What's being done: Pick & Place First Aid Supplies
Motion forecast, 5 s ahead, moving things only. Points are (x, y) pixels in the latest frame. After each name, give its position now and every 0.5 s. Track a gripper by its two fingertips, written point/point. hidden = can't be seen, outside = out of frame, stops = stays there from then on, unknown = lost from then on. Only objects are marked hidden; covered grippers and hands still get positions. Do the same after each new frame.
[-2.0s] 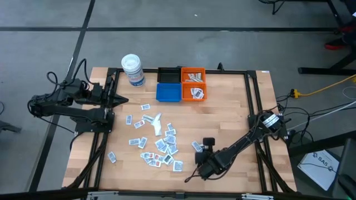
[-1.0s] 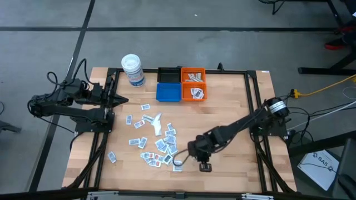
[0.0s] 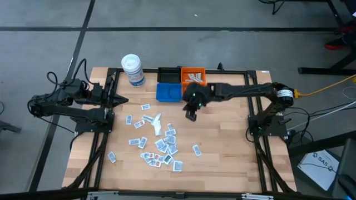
robot's right gripper: (183, 109)/(183, 109) (191, 89)/(191, 89) (196, 88)/(196, 88) (195, 90)/(196, 89) (195, 89)/(196, 87) (203, 98)/(203, 95) (208, 121)/(207, 118) (206, 143)/(204, 140) (202, 155)/(200, 152) (199, 154)/(197, 151) (181, 154)/(179, 151)

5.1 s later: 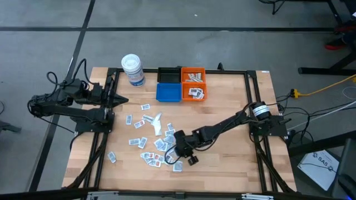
robot's left gripper: (129, 100)/(129, 100) (129, 100)/(129, 100) (129, 100)/(129, 100) (129, 100)/(129, 100) (129, 100)/(129, 100) (129, 100)/(129, 100) (129, 100)/(129, 100) (129, 100)/(129, 100) (129, 100)/(129, 100) (131, 100)/(131, 100) (143, 102)/(143, 102)
robot's right gripper: (178, 154)/(176, 151) (178, 151)/(177, 147) (198, 132)/(197, 128) (213, 115)/(213, 111) (222, 112)/(221, 109) (223, 112)/(223, 108) stops

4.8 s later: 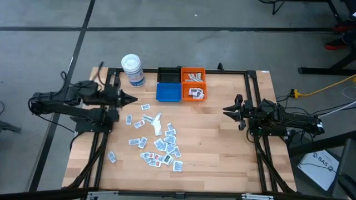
small white packet: (146, 107) hidden hidden hidden hidden hidden hidden hidden hidden hidden (162, 100)
robot's left gripper: (139, 99)/(139, 99) (146, 108)/(146, 108) (146, 111)/(146, 112) (148, 105)/(148, 111) (147, 105)/(147, 110) (145, 106)/(146, 111) (146, 110)/(146, 111) (149, 108)/(149, 108) (154, 106)/(154, 106) (158, 104)/(158, 104) (164, 101)/(164, 101)

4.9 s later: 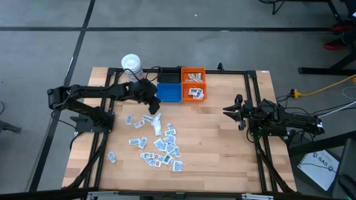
small white packet: (160, 102) (170, 94) (166, 79) (164, 75) (165, 85) (164, 93) (164, 96) stops
robot's left gripper: (162, 102)/(162, 102) (169, 94)/(170, 94) (166, 77)/(166, 77) (163, 75)/(163, 75) (167, 86)/(167, 86) (163, 90)/(163, 90) (165, 89)/(167, 90) (173, 93)/(174, 95) (158, 112)/(158, 115) (133, 124)/(133, 127) (130, 123)/(130, 126)

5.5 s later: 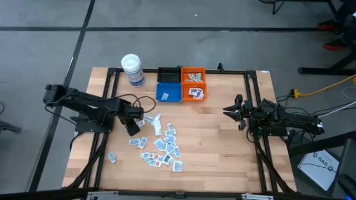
small white packet: hidden (129, 119) (129, 119) (128, 119) (128, 120) (129, 121) (131, 120) (143, 119) (155, 118) (158, 117) (166, 102)
robot's left gripper: (132, 124)/(133, 126) (134, 115)/(136, 117) (129, 114)/(132, 118) (126, 115)/(129, 119) (128, 116)/(130, 120) (128, 118)/(129, 119) (131, 118)/(131, 118) (147, 114)/(147, 114) (156, 115)/(156, 115) (159, 113)/(159, 113) (168, 102)/(168, 102)

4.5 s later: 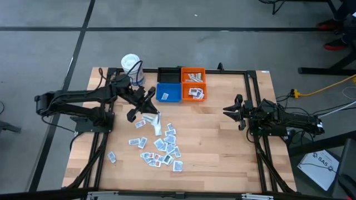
small white packet: (158, 117) (166, 102) (171, 90) (169, 93) stops
robot's left gripper: (159, 113)/(159, 113) (168, 102)/(168, 102) (170, 87)/(170, 87) (172, 87)/(172, 89) (178, 81)/(178, 85) (179, 95)/(177, 98) (176, 116)/(175, 118) (173, 137)/(171, 139) (164, 146)/(164, 147) (143, 142)/(143, 143) (141, 140)/(140, 145)

